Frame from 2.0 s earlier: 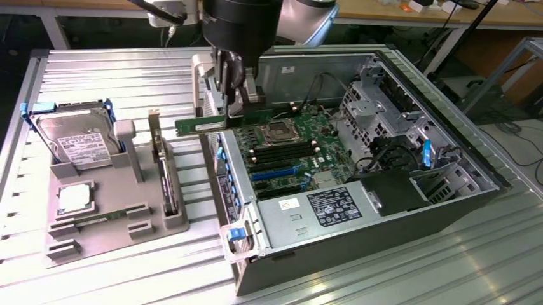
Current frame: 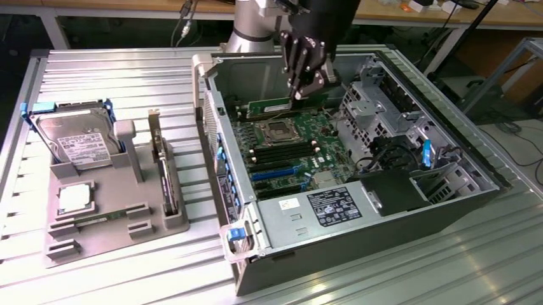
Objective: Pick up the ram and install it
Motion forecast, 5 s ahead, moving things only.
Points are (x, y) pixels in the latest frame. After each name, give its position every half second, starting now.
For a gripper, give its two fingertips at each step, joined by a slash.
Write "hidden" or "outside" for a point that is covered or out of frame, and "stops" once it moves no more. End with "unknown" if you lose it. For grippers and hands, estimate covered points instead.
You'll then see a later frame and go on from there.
green RAM stick: (288, 104) (301, 103) (313, 101) (312, 103) (310, 107) (305, 107) (303, 107) (300, 106) (300, 106) (299, 107) (298, 111)
gripper: (292, 103)/(293, 105) (310, 100)/(311, 102) (317, 99)/(318, 101) (317, 99)/(318, 101) (313, 106)/(314, 107) (308, 105)/(309, 107) (305, 105)/(305, 107) stops

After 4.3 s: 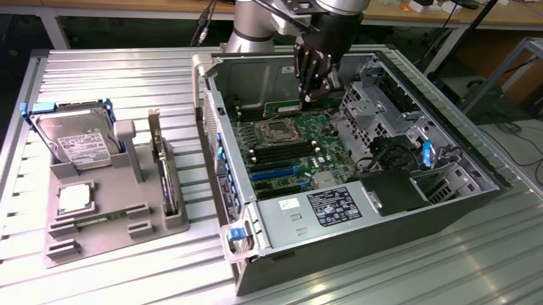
green RAM stick: (300, 106) (298, 109) (297, 113) (296, 117) (294, 120) (293, 124) (291, 128) (288, 132) (287, 136) (286, 140) (287, 142)
gripper: (302, 105)/(303, 106) (302, 105)/(303, 106) (302, 106)/(303, 107) (300, 112)/(301, 114) (297, 119)/(298, 121) (296, 124)/(296, 125) (292, 127)/(293, 128) (291, 131)/(292, 133) (289, 136)/(290, 137) (289, 139)/(290, 140) (291, 141)/(291, 142)

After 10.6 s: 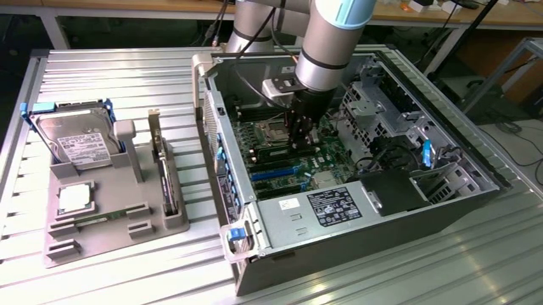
gripper: (291, 149)/(291, 151) (290, 149)/(291, 151) (290, 149)/(291, 151) (290, 150)/(290, 152) (289, 152)/(290, 153) (289, 152)/(290, 153) (288, 149)/(291, 155) (289, 147)/(292, 154) (291, 144)/(293, 148) (301, 144)/(301, 145) (313, 143)/(313, 143)

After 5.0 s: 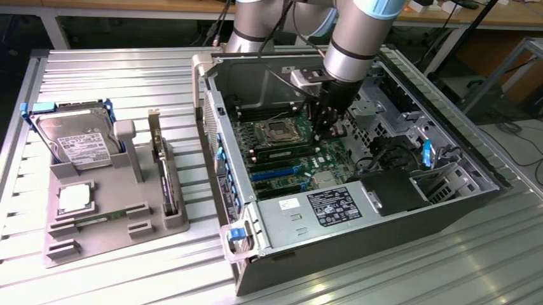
gripper: (313, 143)/(313, 143) (314, 141)/(314, 141) (314, 141)/(314, 141) (314, 141)/(314, 141) (313, 142)/(314, 142) (312, 146)/(313, 146) (311, 143)/(311, 143) (298, 144)/(298, 144) (289, 146)/(289, 146) (277, 148)/(277, 148) (268, 149)/(268, 149)

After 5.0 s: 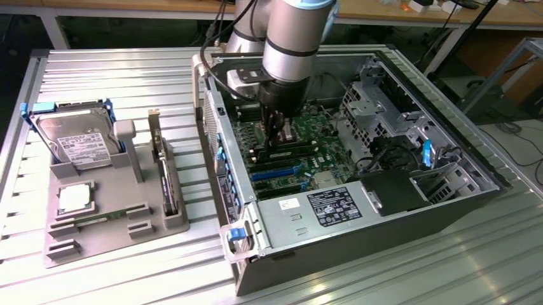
gripper: (268, 149)/(268, 149) (266, 150)/(266, 150) (265, 154)/(265, 154) (265, 153)/(265, 153) (273, 149)/(273, 149) (296, 145)/(296, 146) (310, 143)/(311, 143) (329, 126)/(329, 127) (333, 119)/(334, 119) stops

